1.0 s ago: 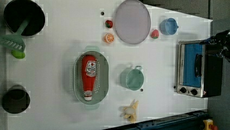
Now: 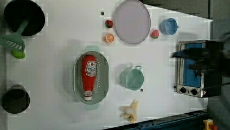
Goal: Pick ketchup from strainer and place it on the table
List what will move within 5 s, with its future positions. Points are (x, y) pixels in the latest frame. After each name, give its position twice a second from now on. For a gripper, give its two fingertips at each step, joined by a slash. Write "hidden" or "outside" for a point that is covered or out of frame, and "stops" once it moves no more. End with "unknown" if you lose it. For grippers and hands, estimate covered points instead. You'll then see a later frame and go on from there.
red ketchup bottle: (89, 76) (89, 76) (89, 76) (89, 76) (89, 76) (92, 76) (100, 72) (118, 61) (148, 44) (176, 38) (178, 45)
black robot gripper: (171, 56)/(188, 67) (116, 81)/(132, 85) (84, 88)/(98, 91) (82, 82)/(95, 83) (81, 79)/(95, 80) (84, 78)/(95, 80) (90, 74)/(103, 76) (106, 62)/(120, 65) (137, 44)/(150, 48) (168, 37)/(180, 41) (170, 45)/(182, 49)

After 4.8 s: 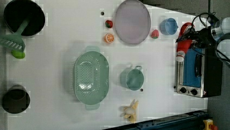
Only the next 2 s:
red ketchup bottle: (185, 41) (169, 51) (155, 60) (151, 64) (148, 66)
black robot gripper: (176, 41)/(188, 45) (161, 51)/(173, 54) (148, 60)/(159, 63) (154, 54)/(165, 59) (158, 50)/(170, 57)

